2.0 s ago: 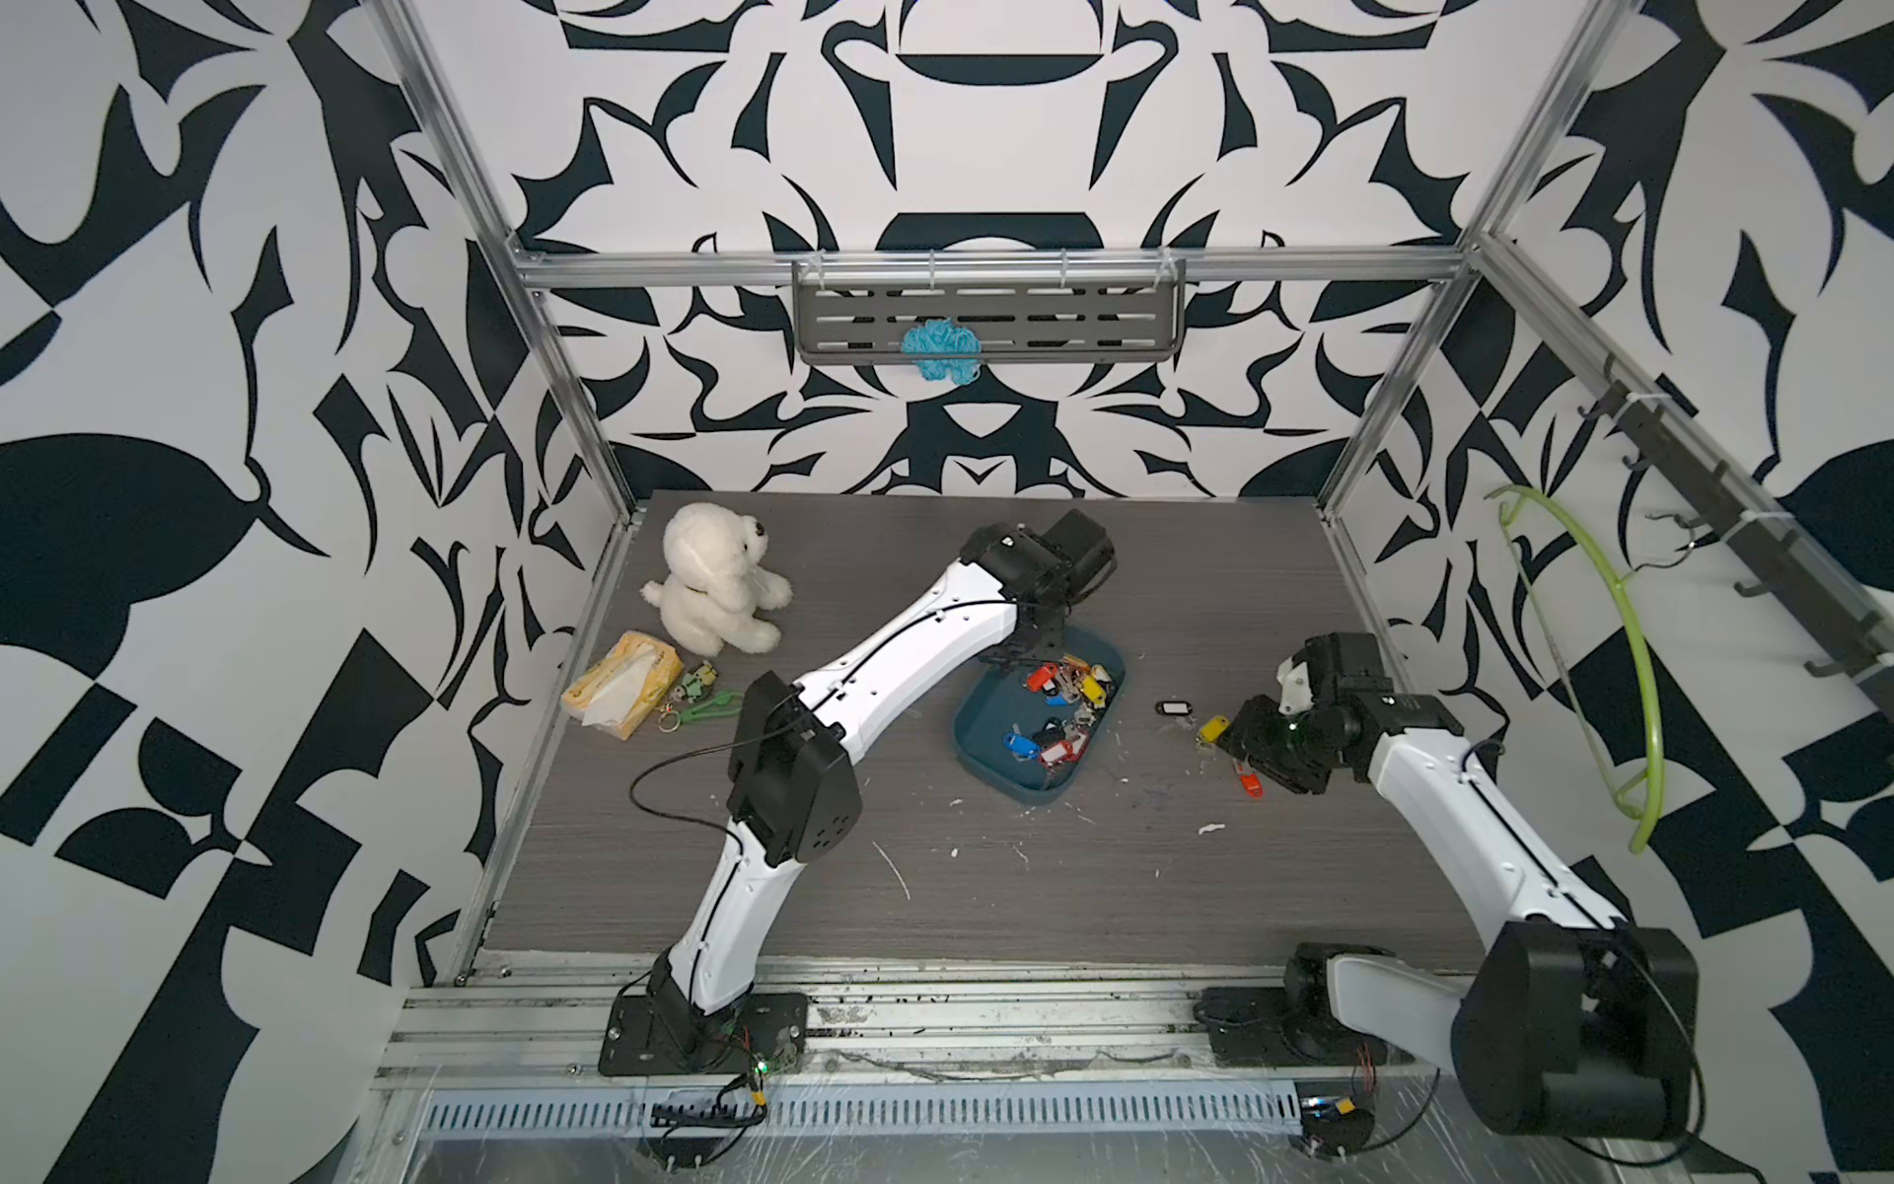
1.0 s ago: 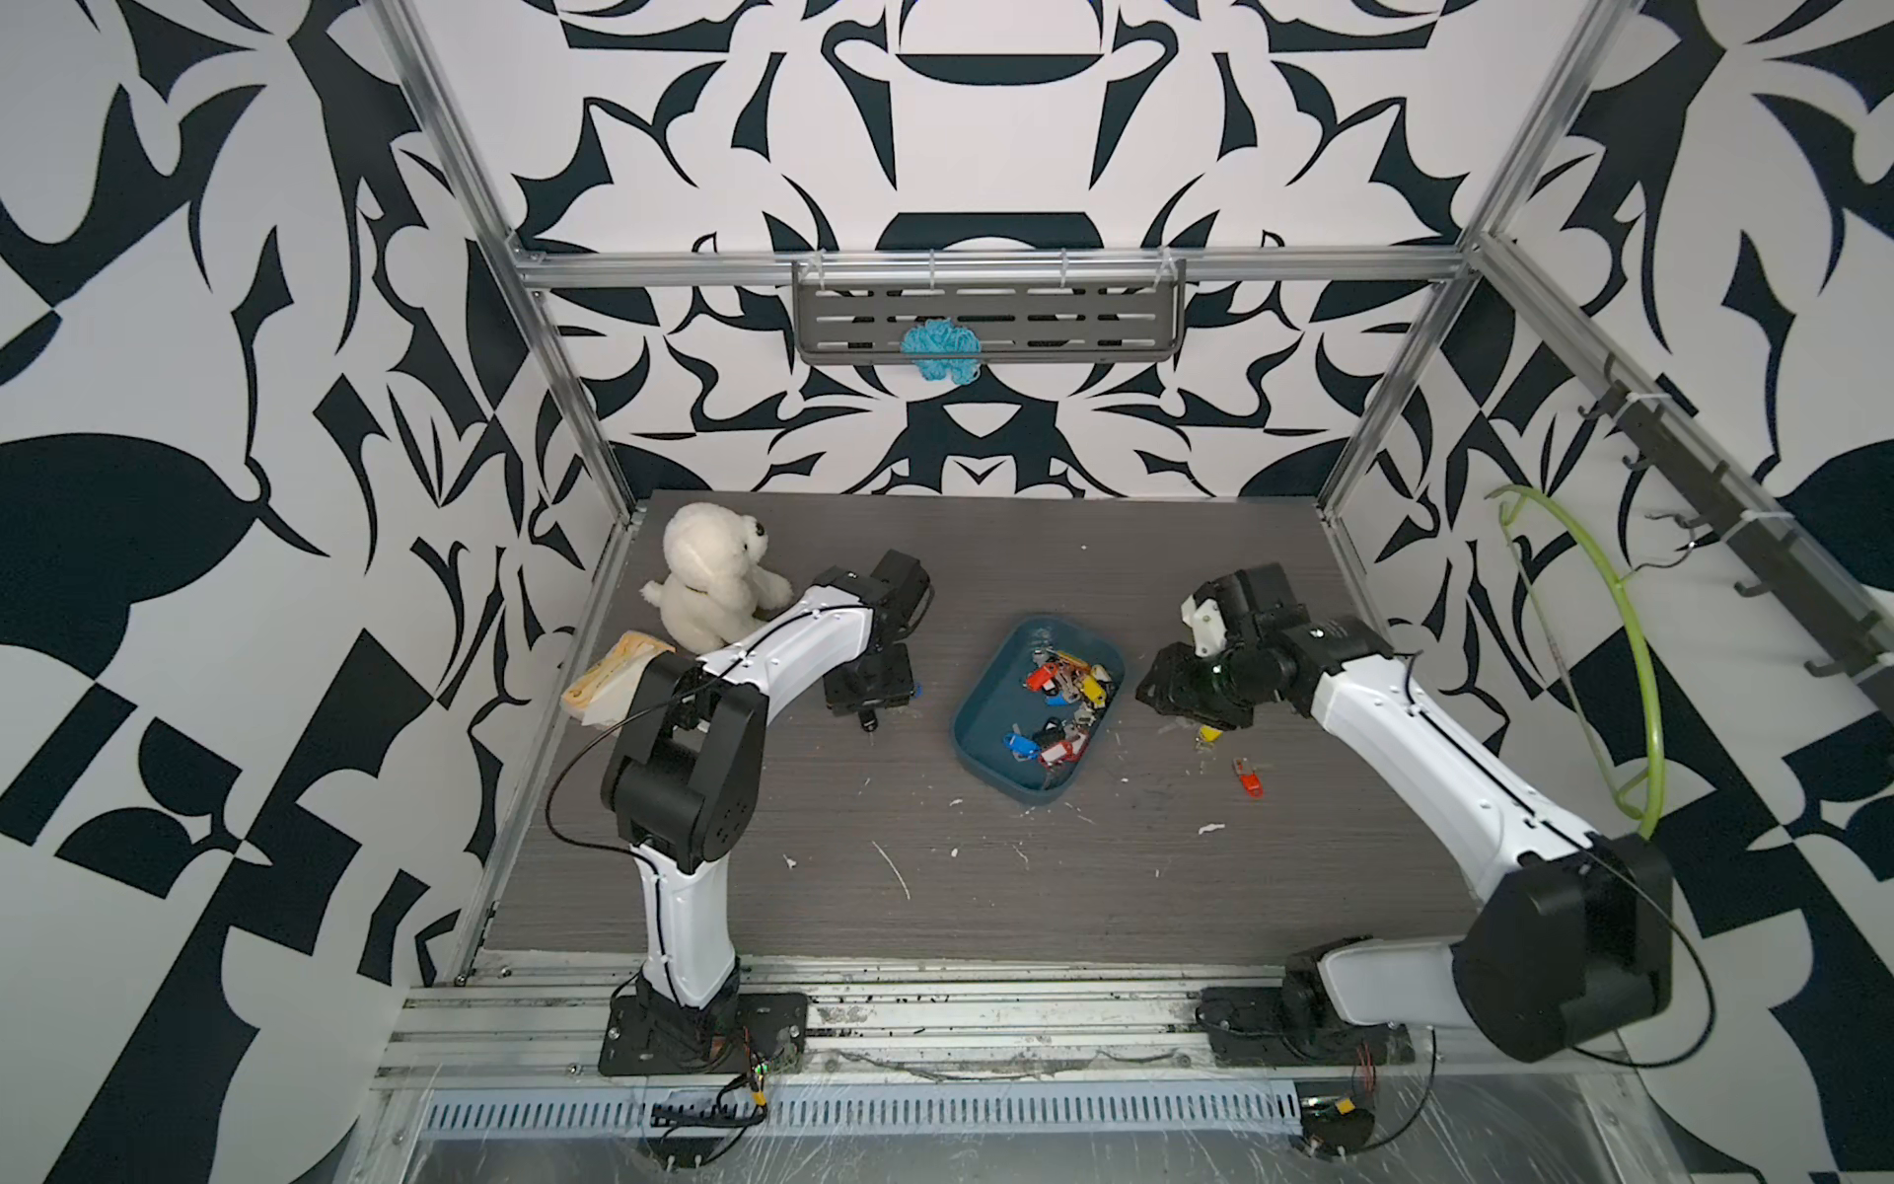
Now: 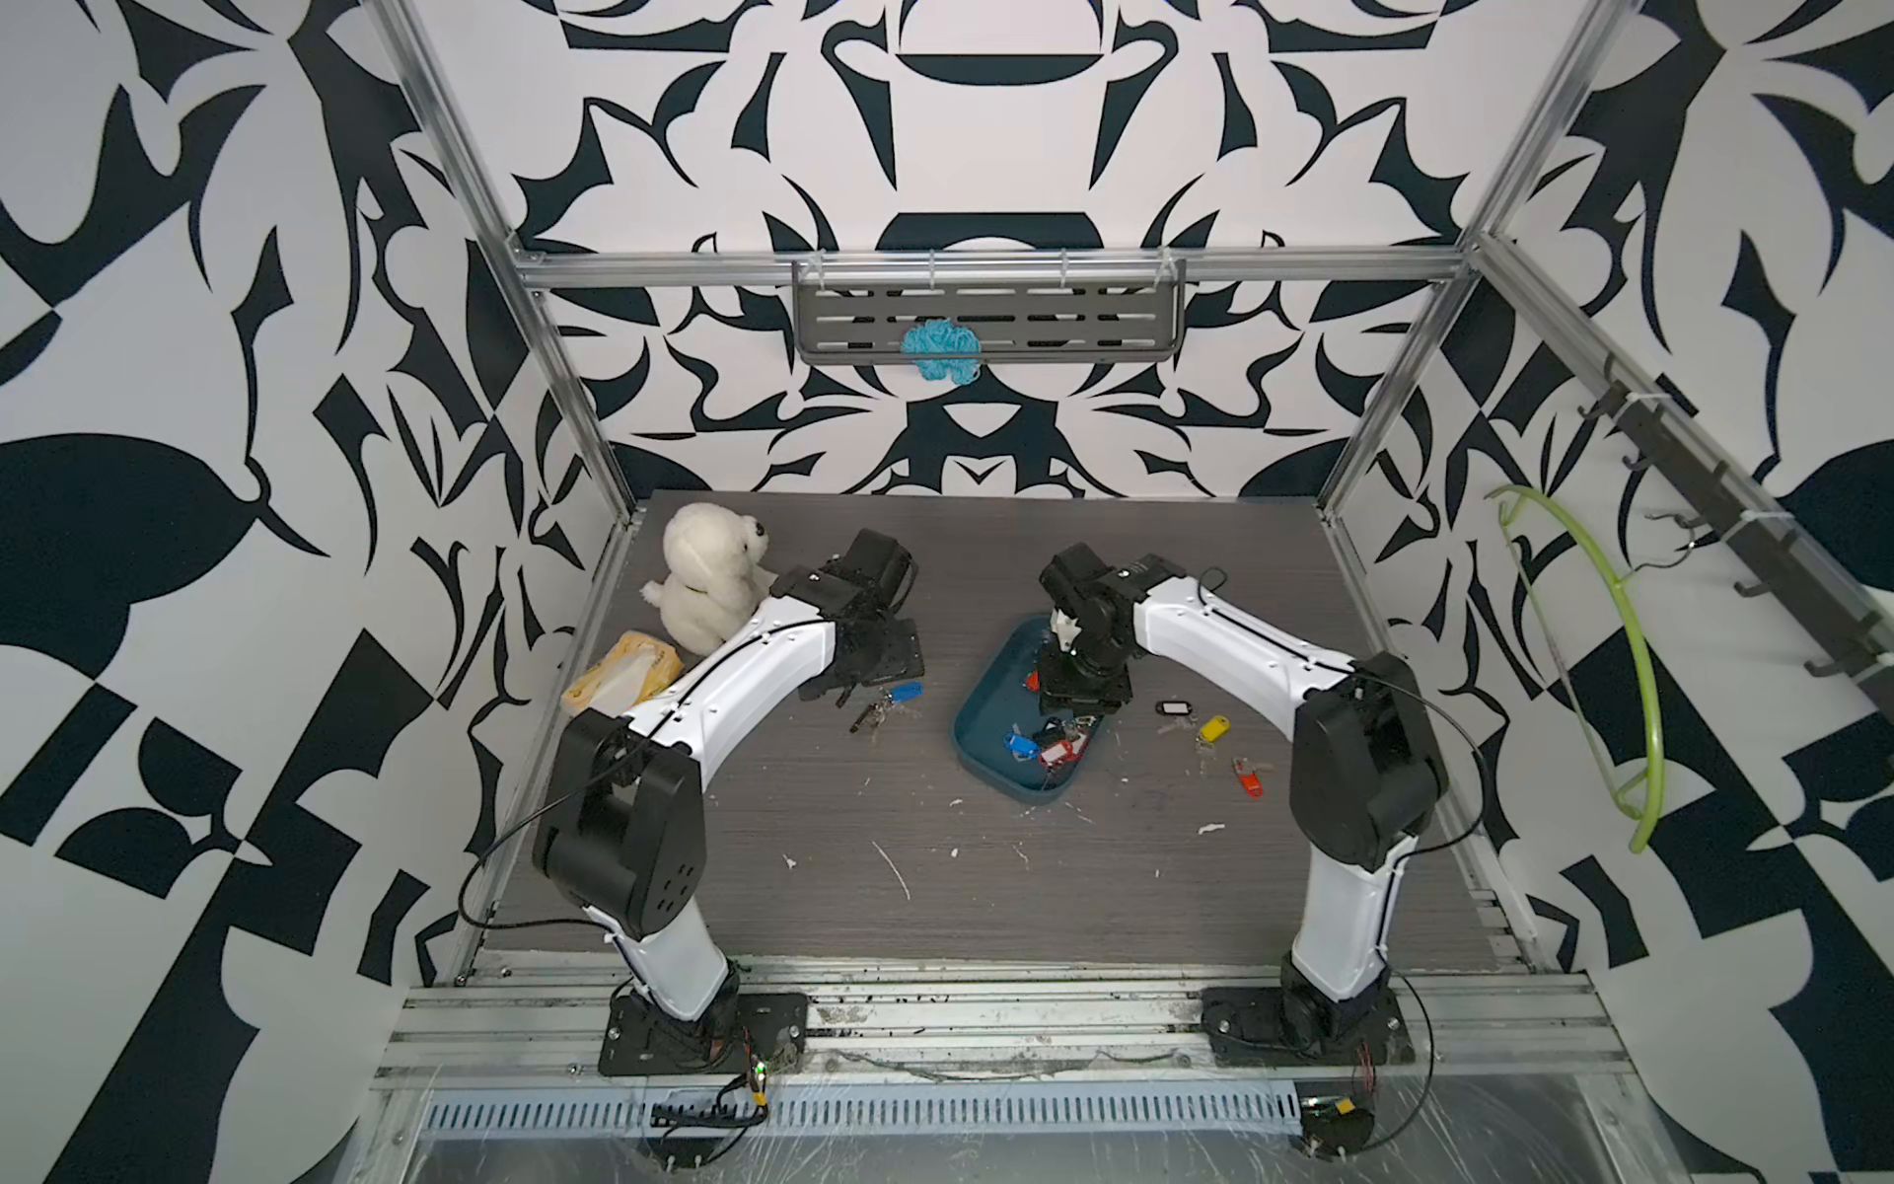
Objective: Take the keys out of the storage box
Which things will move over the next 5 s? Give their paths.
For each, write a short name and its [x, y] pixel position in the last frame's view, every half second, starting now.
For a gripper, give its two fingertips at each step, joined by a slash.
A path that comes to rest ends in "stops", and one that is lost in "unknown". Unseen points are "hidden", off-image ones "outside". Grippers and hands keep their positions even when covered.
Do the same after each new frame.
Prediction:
key with black tag: [1045, 731] [1045, 730] [1045, 729] [1049, 720] [1055, 707] [1077, 676] [1182, 670] [1242, 686] [1243, 690] hidden hidden
robot's left gripper: [826, 680]/[902, 664] [828, 694]/[903, 680] [835, 690]/[910, 679] [836, 689]/[912, 680] [837, 690]/[912, 680] [838, 688]/[912, 678] [838, 685]/[911, 674] [871, 668]/[944, 659] [944, 653]/[1011, 653] [1021, 641]/[1078, 655] [1035, 657]/[1091, 677]
robot's right gripper: [1039, 708]/[1070, 710] [1041, 724]/[1076, 730] [1042, 720]/[1075, 729] [1054, 718]/[1070, 722] [1062, 718]/[1062, 718] [1066, 657]/[1066, 657] [1214, 648]/[1214, 648] [1249, 670]/[1249, 670] [1227, 667]/[1275, 691] [1235, 681]/[1265, 701] [1221, 693]/[1243, 708]

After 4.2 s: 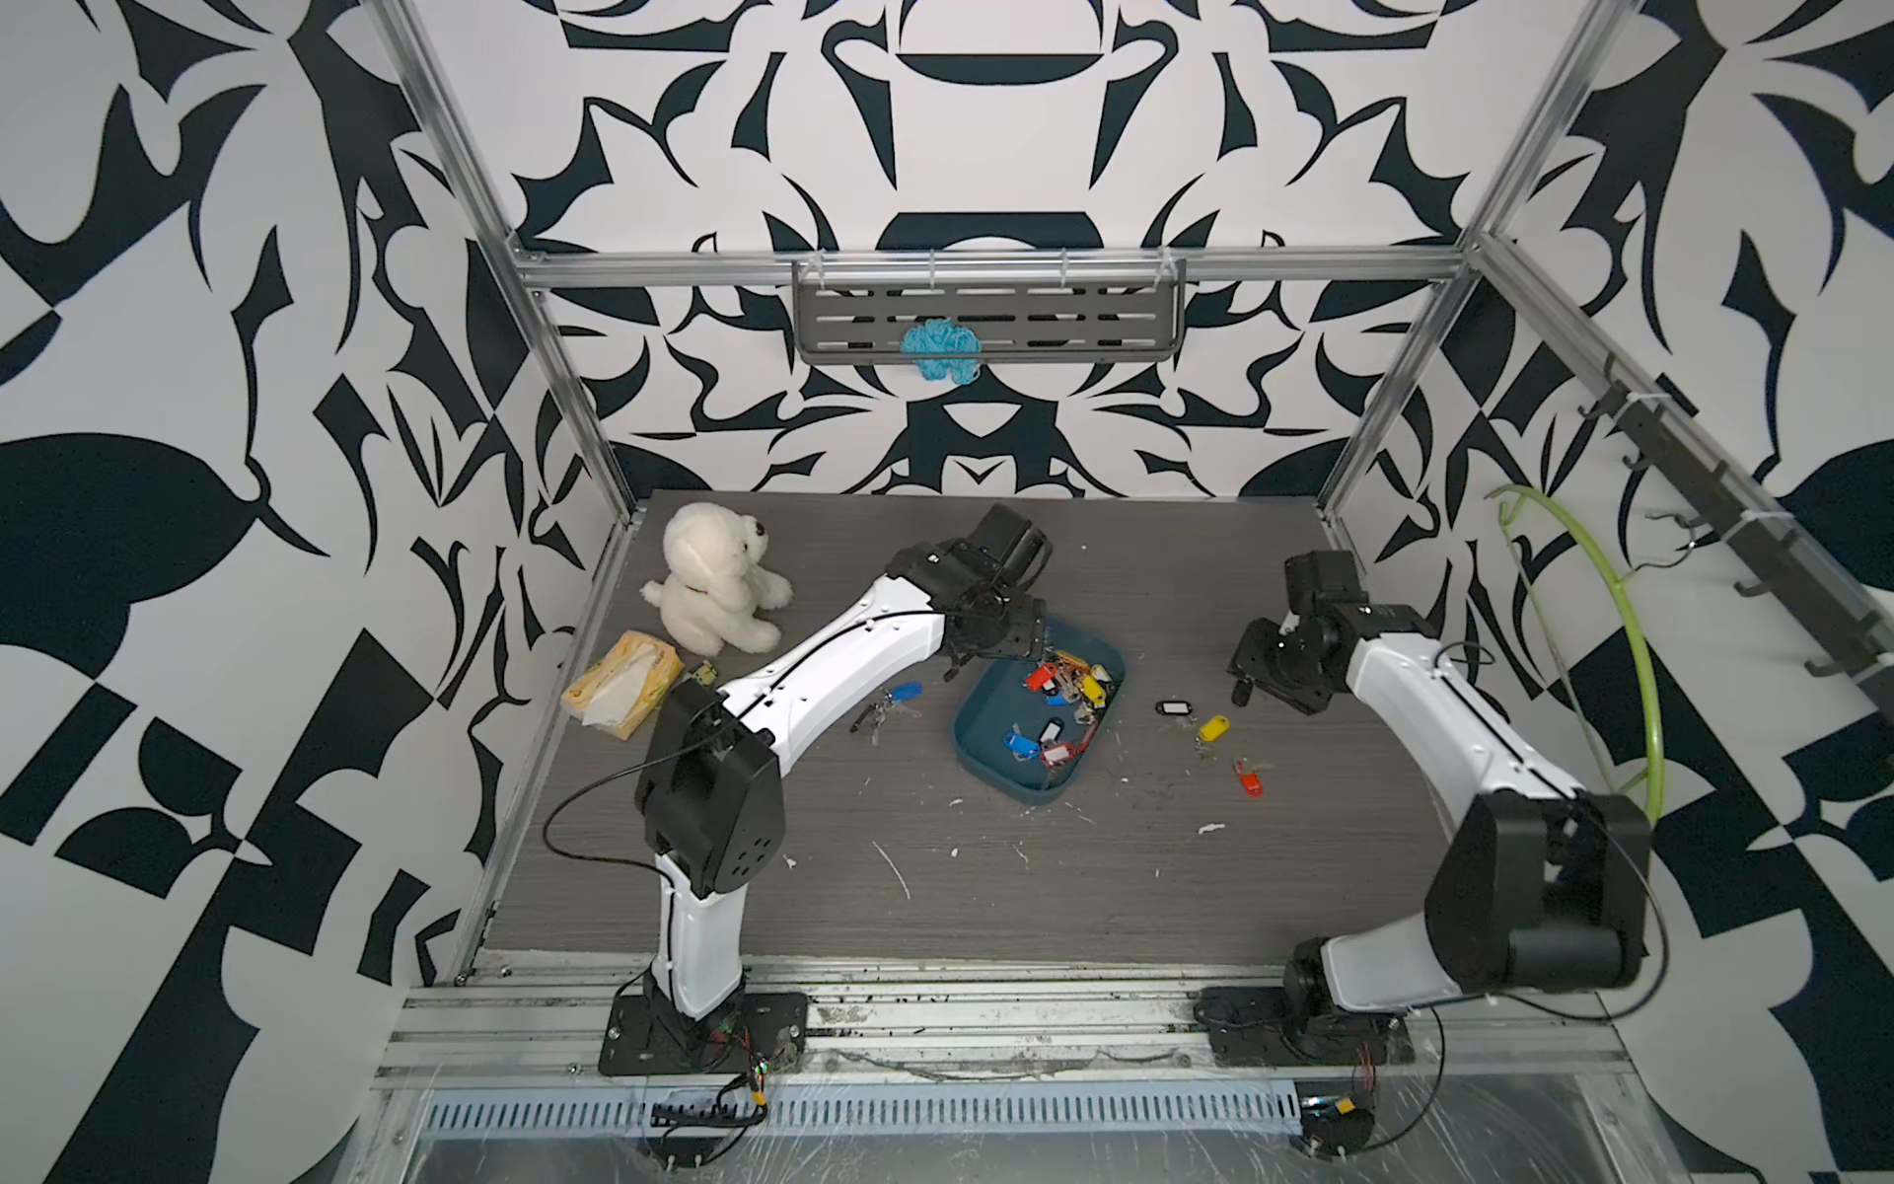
robot's left gripper: [973, 637]/[1034, 640] [1034, 655]/[1090, 674] [1023, 661]/[1070, 674] [1015, 666]/[1052, 672] [1016, 675]/[1044, 680] [1013, 680]/[1032, 684] [997, 681]/[1036, 689] [1001, 684]/[1029, 688] [1006, 681]/[1033, 681] [1001, 678]/[1016, 677] [1001, 678]/[1015, 676]
robot's right gripper: [1237, 663]/[1277, 686] [1227, 683]/[1253, 700] [1221, 697]/[1240, 710] [1221, 712]/[1236, 722] [1222, 716]/[1234, 724] [1221, 718]/[1233, 725] [1217, 719]/[1228, 727] [1215, 725]/[1226, 733] [1213, 733]/[1224, 741] stops

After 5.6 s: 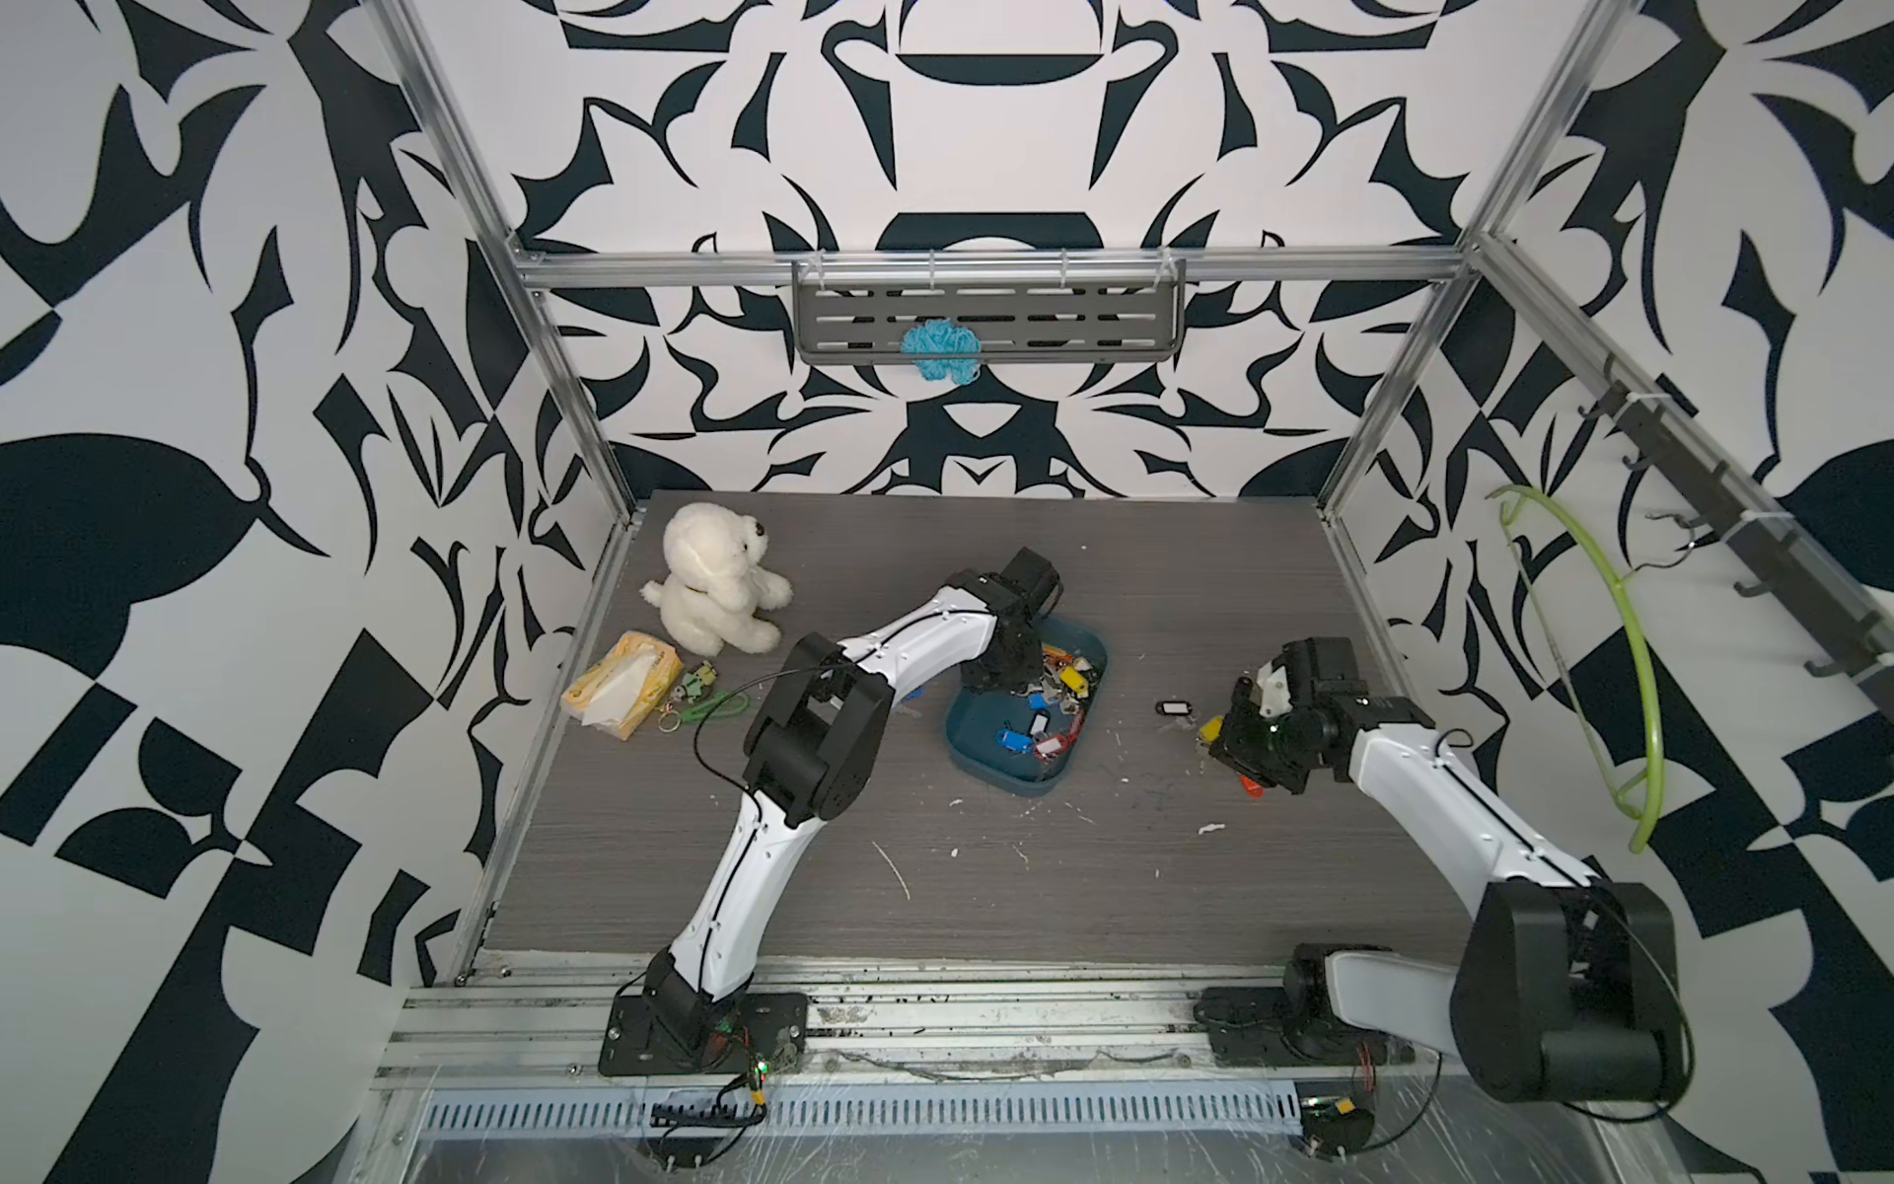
robot's left gripper: [1007, 682]/[1011, 682] [1008, 676]/[1010, 676] [991, 605]/[993, 605] [864, 620]/[866, 619] [854, 657]/[896, 646] [828, 652]/[898, 634] [830, 651]/[900, 635] [837, 650]/[906, 638] [842, 649]/[910, 637] stops
robot's right gripper: [1212, 749]/[1221, 755] [1214, 749]/[1223, 754] [1219, 751]/[1227, 756] [1215, 752]/[1224, 758] [1176, 748]/[1208, 764] [1076, 657]/[1108, 667] [997, 655]/[1028, 664] [999, 664]/[1031, 672] [1012, 667]/[1025, 670] [1036, 679]/[1036, 679] [1044, 656]/[1044, 656]

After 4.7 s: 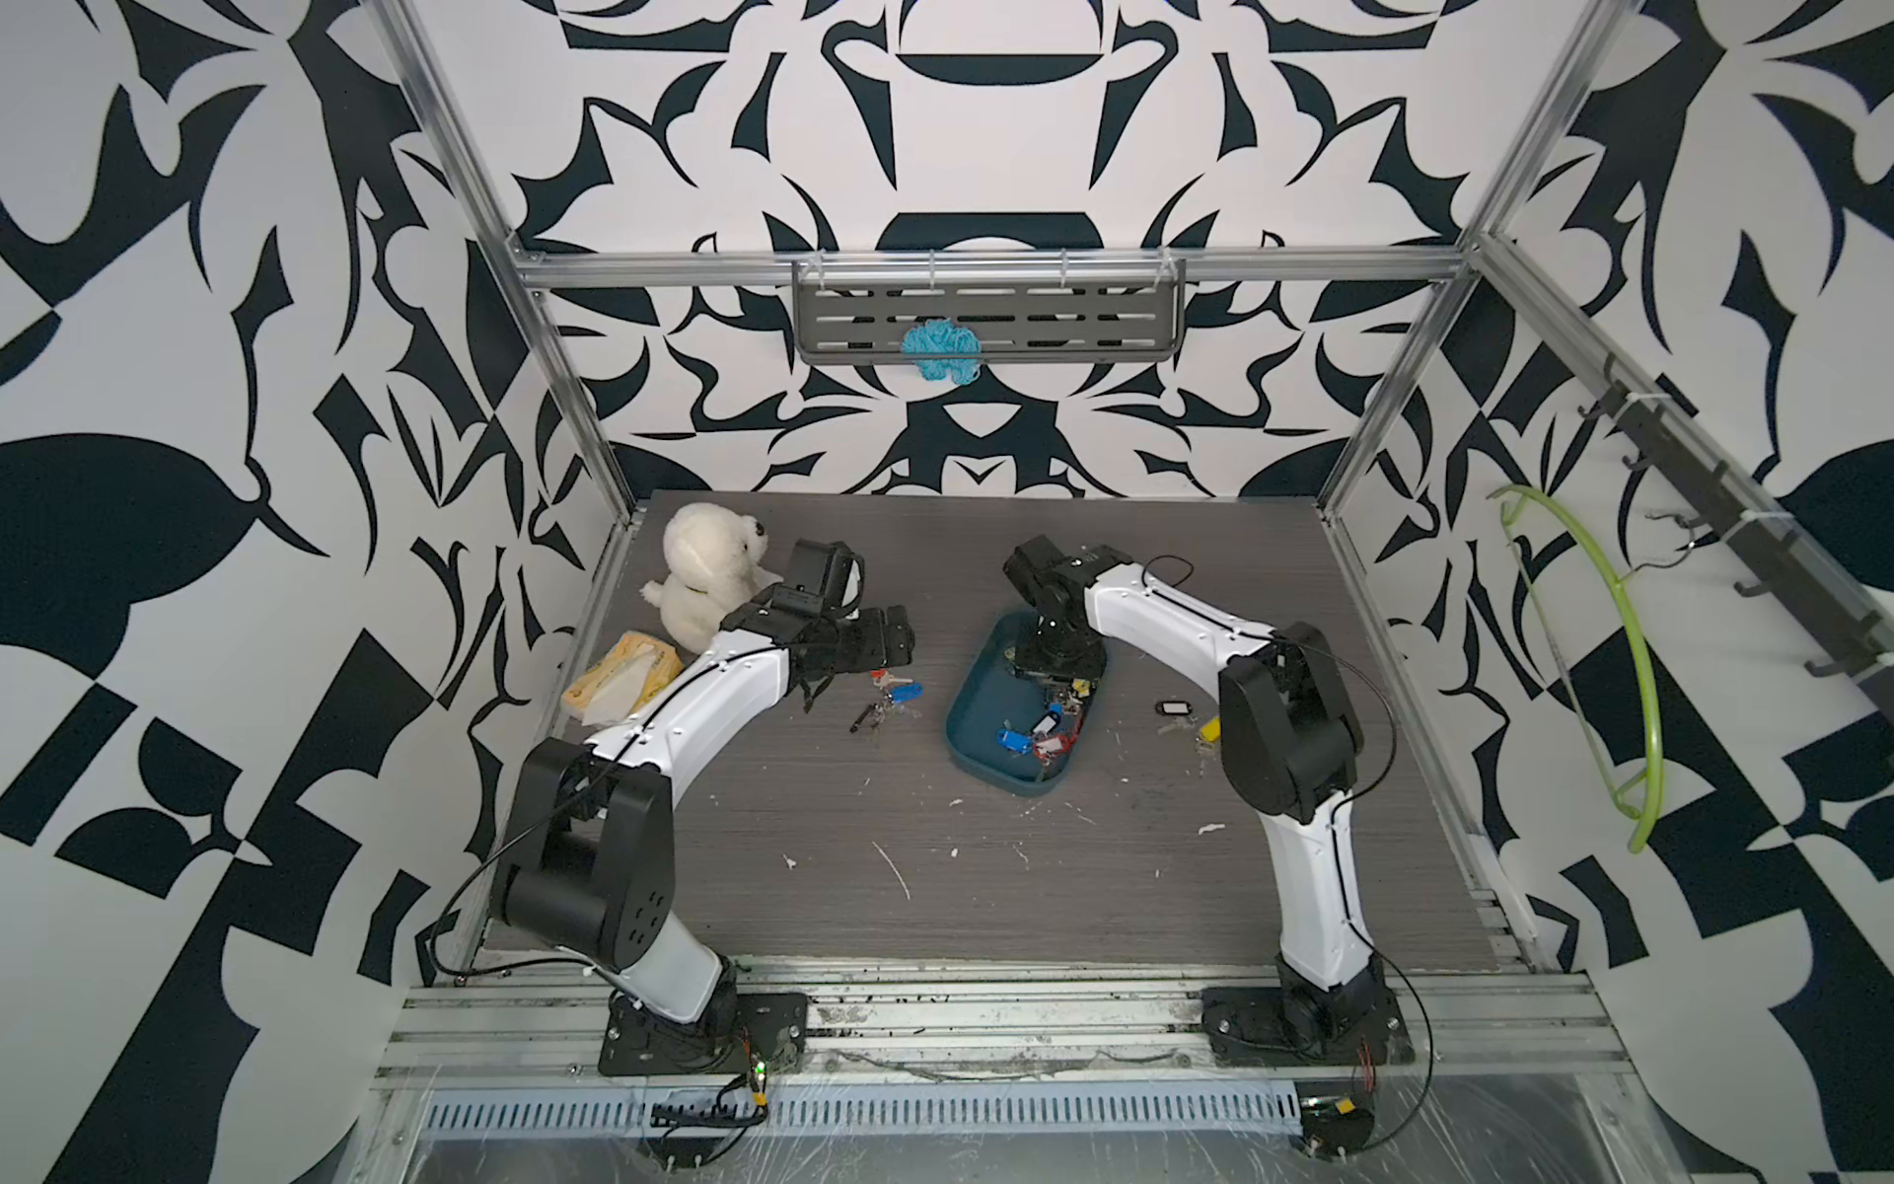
key with black and white tag: hidden hidden [1160, 639] [1186, 663] stops
key with blue tag: [1051, 707] [1051, 707] [1051, 707] [1051, 707] [1051, 707] [1051, 707] [1051, 707] hidden hidden hidden [1009, 669]
robot's left gripper: [847, 653]/[913, 640] [865, 658]/[931, 649] [888, 659]/[956, 654] [923, 647]/[990, 647] [951, 667]/[1014, 673] [992, 662]/[1031, 671] [1024, 682]/[1051, 690] [1043, 685]/[1067, 694] [1045, 694]/[1064, 702] [1055, 695]/[1056, 695] [1048, 651]/[1048, 651]
robot's right gripper: [1043, 677]/[1043, 677] [1045, 644]/[1045, 644] [1128, 618]/[1128, 618] [1193, 645]/[1193, 645] [1179, 647]/[1214, 662] [1221, 644]/[1242, 655] [1220, 698]/[1233, 705] [1219, 707]/[1231, 714] [1220, 712]/[1230, 718] stops

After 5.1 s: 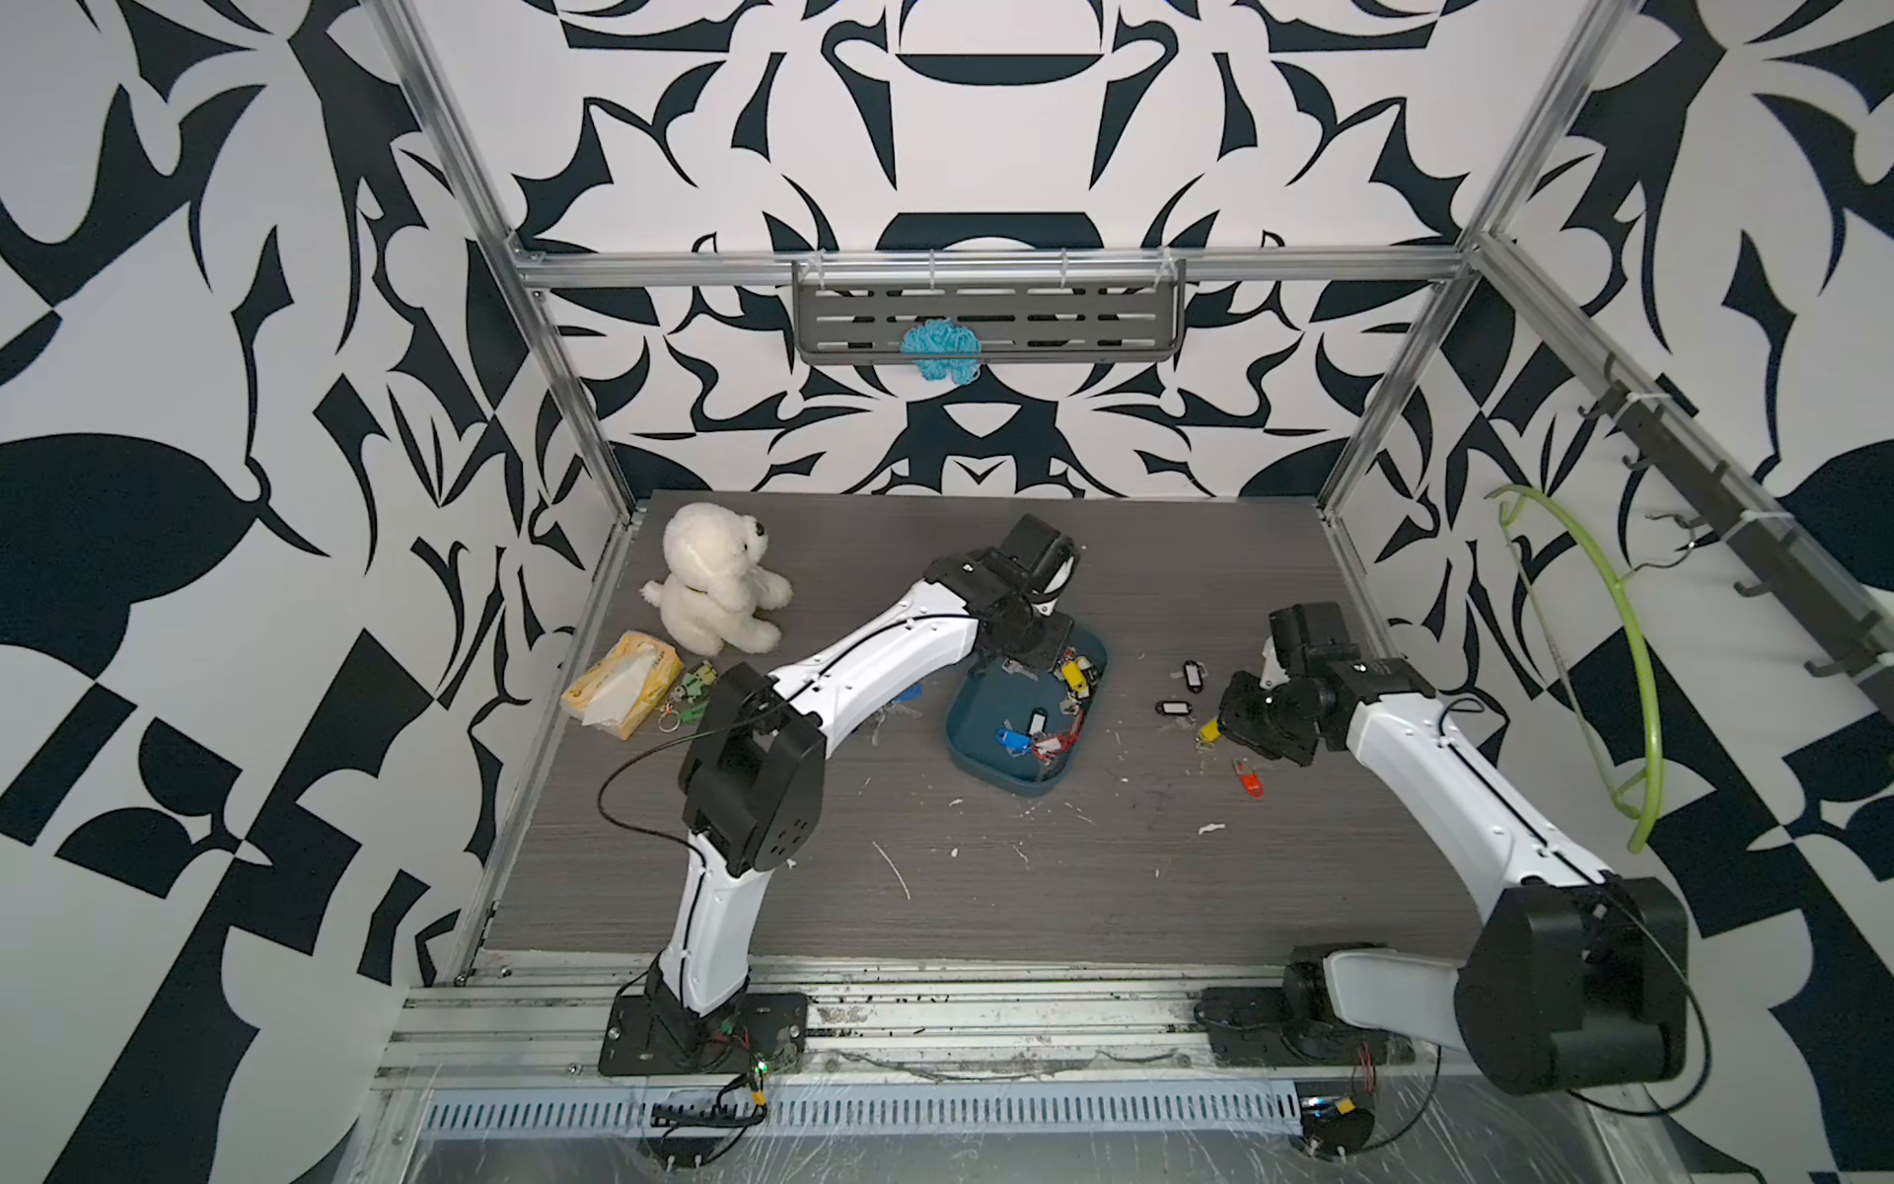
key with blue tag: [1009, 669] [846, 645] hidden [855, 699] [855, 699] [855, 699] hidden hidden hidden hidden hidden
robot's left gripper: [1042, 643]/[1043, 643] [892, 617]/[893, 617] [856, 668]/[856, 668] [817, 692]/[872, 687] [833, 657]/[893, 652] [990, 612]/[1040, 619] [1009, 644]/[1043, 646] [1006, 649]/[1036, 648] [1003, 656]/[1027, 653] [1008, 653]/[1017, 652] [1004, 660]/[1005, 660]
robot's right gripper: [1225, 724]/[1232, 728] [1224, 736]/[1231, 740] [1224, 738]/[1230, 741] [1215, 737]/[1233, 747] [1215, 743]/[1231, 752] [1214, 752]/[1229, 760] [1213, 755]/[1228, 763] [1207, 760]/[1222, 768] stops

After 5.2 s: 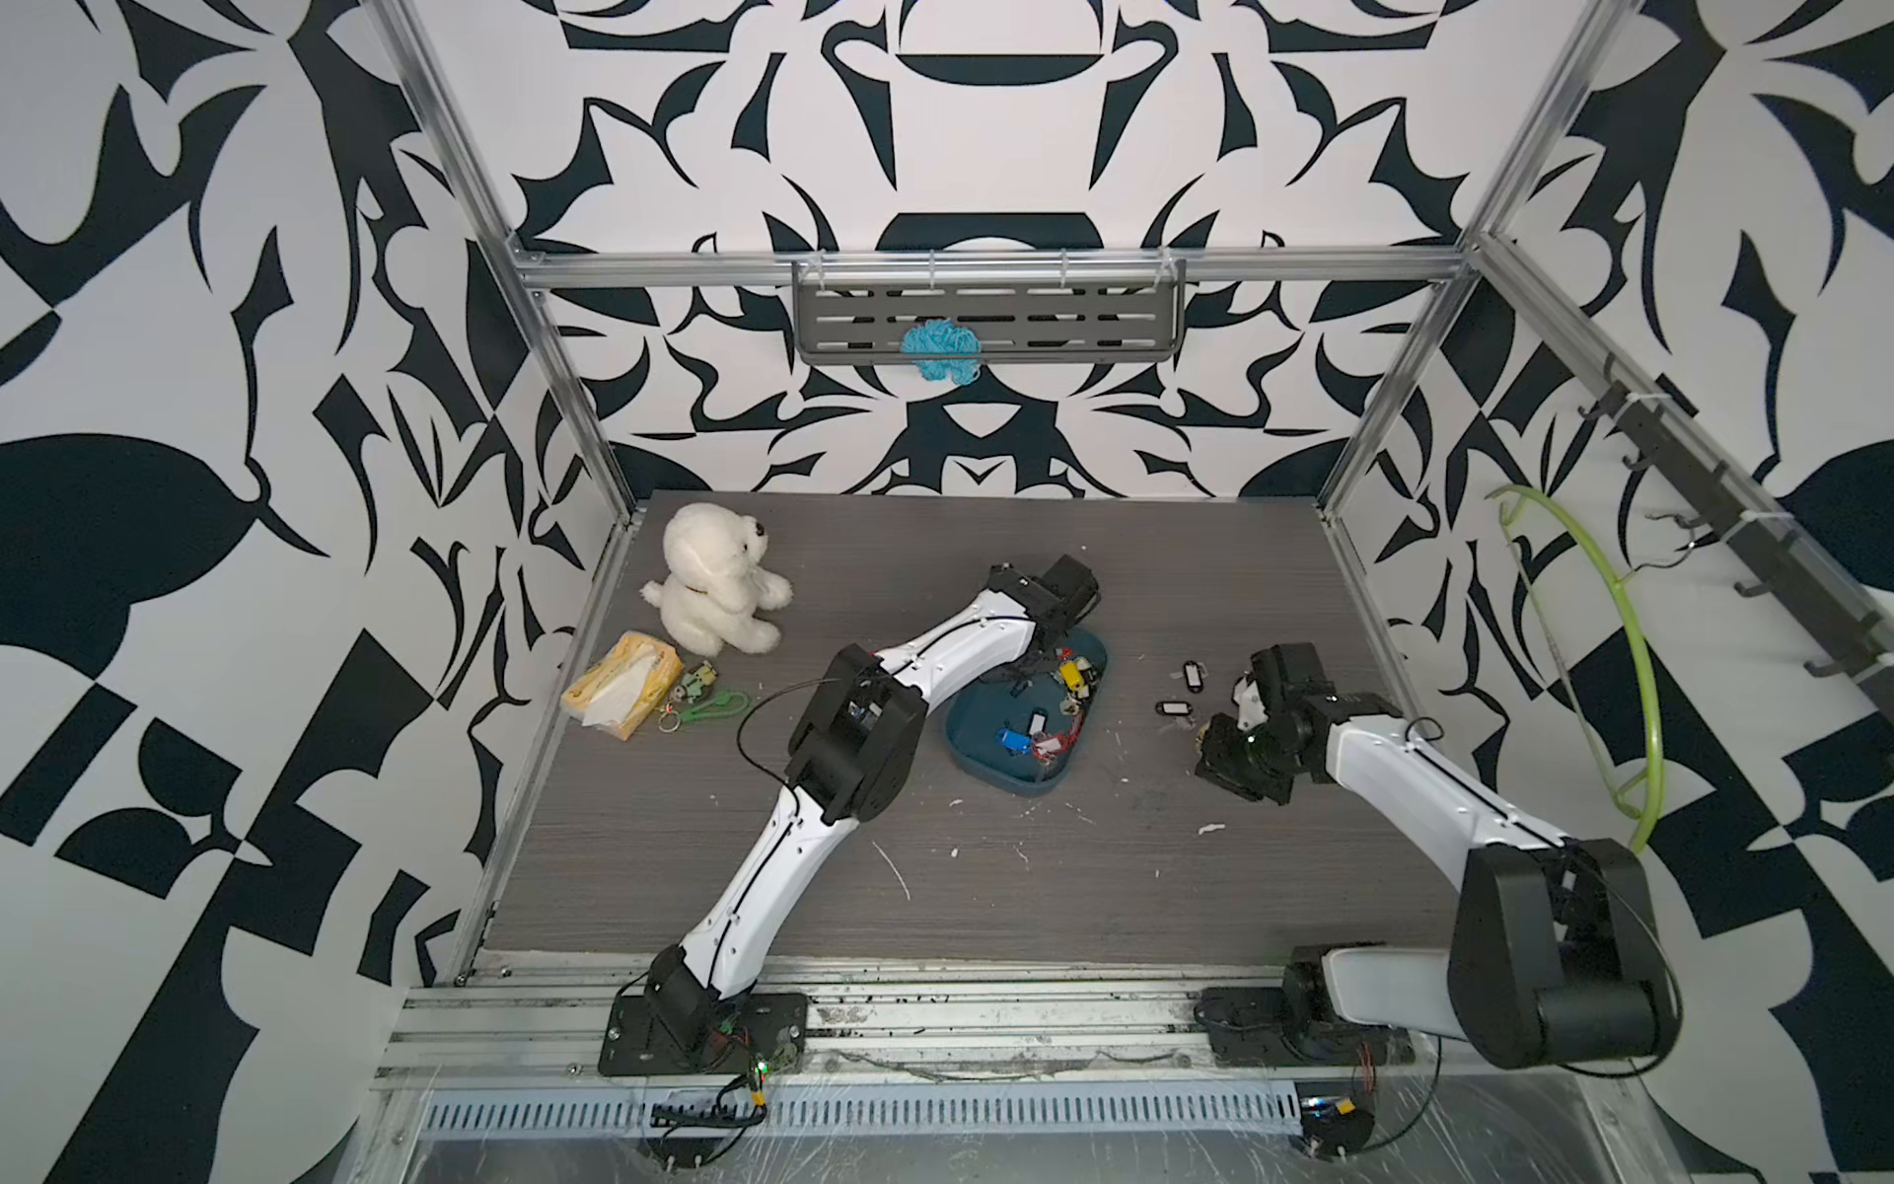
robot's left gripper: [1001, 662]/[1003, 662] [1011, 646]/[1012, 646] [974, 634]/[976, 634] [845, 646]/[846, 646] [850, 672]/[853, 671] [814, 660]/[877, 642] [826, 646]/[892, 631] [827, 643]/[894, 632] [835, 645]/[900, 635] stops
robot's right gripper: [1197, 769]/[1208, 775] [1197, 770]/[1208, 775] [1200, 767]/[1210, 772] [1201, 772]/[1211, 777] [1202, 776]/[1212, 782] [1194, 756]/[1213, 765] [1091, 650]/[1110, 656] [1018, 645]/[1045, 656] [1032, 639]/[1059, 651] stops

